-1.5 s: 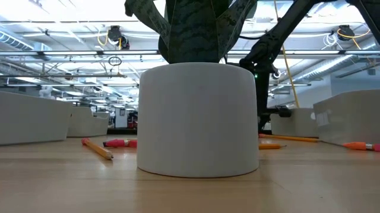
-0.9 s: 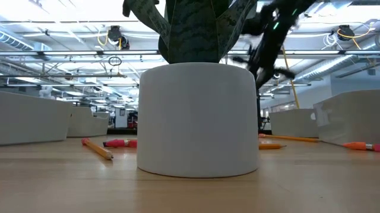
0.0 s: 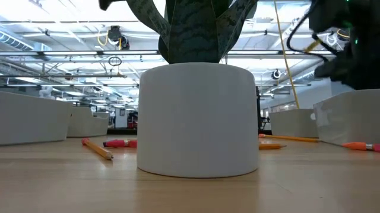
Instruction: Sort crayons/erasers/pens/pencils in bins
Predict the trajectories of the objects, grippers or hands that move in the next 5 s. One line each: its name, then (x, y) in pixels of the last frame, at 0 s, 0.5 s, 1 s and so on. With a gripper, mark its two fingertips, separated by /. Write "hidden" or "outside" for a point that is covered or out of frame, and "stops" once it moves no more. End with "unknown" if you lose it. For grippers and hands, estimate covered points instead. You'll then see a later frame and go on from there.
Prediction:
robot's left gripper: outside (80, 35)/(83, 15) outside/(9, 26) outside outside outside outside outside outside outside outside
robot's right gripper: (378, 116)/outside (316, 78)/(327, 79) (252, 44)/(257, 46) (250, 42)/(252, 43) (249, 38)/(251, 40) (246, 36)/(250, 38) (246, 36)/(250, 38) (246, 36)/(249, 38) (246, 36)/(249, 38) (246, 37)/(249, 39) (248, 32)/(250, 34)

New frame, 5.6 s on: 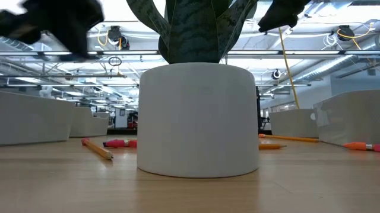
plant in white pot: (197, 97) (197, 97) (197, 97) (197, 97) (197, 97) (197, 97) (197, 97) (197, 97) (197, 97) (197, 97) (184, 97)
robot's left gripper: (94, 61)/(95, 60) (187, 20)/(187, 19) outside outside outside outside outside (126, 0)/outside (129, 4)/outside (127, 7)/outside (126, 6)/outside
robot's right gripper: (259, 27)/(260, 31) (257, 22)/(256, 29) outside outside outside outside (243, 36)/(243, 37) (362, 76)/(363, 77) outside (278, 61)/(282, 66) (231, 77)/(228, 81)

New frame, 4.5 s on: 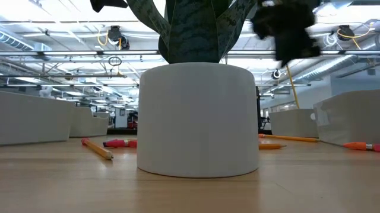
plant in white pot: (197, 97) (184, 97) (175, 97) stops
robot's left gripper: (127, 7)/outside (126, 6)/outside (126, 6)/outside (120, 4)/outside (117, 49)/(119, 39) (135, 40)/(136, 29) (136, 37)/(137, 26) (137, 36)/(137, 26) (136, 36)/(138, 25) (137, 36)/(138, 26) (138, 34)/(141, 20)
robot's right gripper: (278, 61)/(282, 66) (231, 77)/(228, 81) (212, 86)/(208, 92) (231, 70)/(224, 76) (229, 100)/(223, 101) (209, 118)/(205, 119) (202, 141)/(198, 141) (217, 165)/(213, 164) (226, 172)/(224, 171) (230, 117)/(228, 117) (324, 72)/(322, 72)

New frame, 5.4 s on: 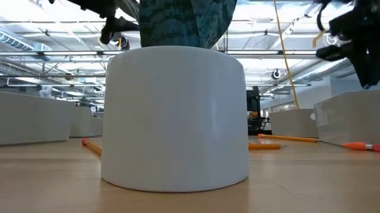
yellow pencil with orange eraser cap: (292, 138) (292, 138) (292, 138) (292, 138) (292, 138) (293, 138) (267, 105) hidden hidden hidden hidden
robot's left gripper: (146, 28)/(150, 15) (154, 1)/outside outside outside (120, 24)/(115, 11) (121, 30)/(117, 19) (115, 40)/(110, 31) (122, 34)/(120, 25) (124, 32)/(123, 22) (124, 32)/(123, 22) (127, 27)/(125, 17)
robot's right gripper: (371, 84)/(368, 84) (371, 103)/(365, 104) (318, 66)/(309, 67) (274, 112)/(282, 111) (283, 136)/(294, 135) (289, 142)/(293, 142) (268, 114)/(269, 114) (291, 88)/(292, 88) (296, 110)/(298, 110) (288, 106)/(295, 106) (263, 70)/(270, 73)

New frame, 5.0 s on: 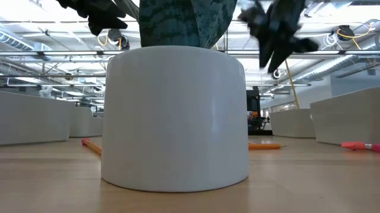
yellow pencil with pink eraser cap: (376, 148) (376, 148) (376, 148) (376, 148) (376, 148) (377, 148) (374, 144) (348, 116) (305, 59) hidden hidden
robot's left gripper: (127, 27)/(125, 17) (133, 14)/(133, 3) (132, 19)/(133, 7) (130, 23)/(131, 12) (130, 22)/(131, 11) (130, 22)/(131, 11) (127, 29)/(128, 18) (128, 27)/(129, 17) (129, 26)/(130, 16) (129, 25)/(130, 14) (130, 21)/(132, 9)
robot's right gripper: (263, 70)/(270, 73) outside outside outside outside outside outside outside (302, 67)/(304, 68) (278, 80)/(280, 80) (282, 101)/(283, 102)

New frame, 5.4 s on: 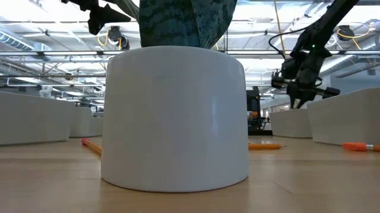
robot's left gripper: (130, 20)/(131, 7) (131, 19)/(131, 7) outside (137, 3)/outside (141, 9)/outside (145, 14)/(147, 2) (145, 11)/outside stops
robot's right gripper: (293, 109)/(296, 110) (294, 91)/(302, 93) (257, 48)/(263, 54) outside outside outside outside outside outside outside outside

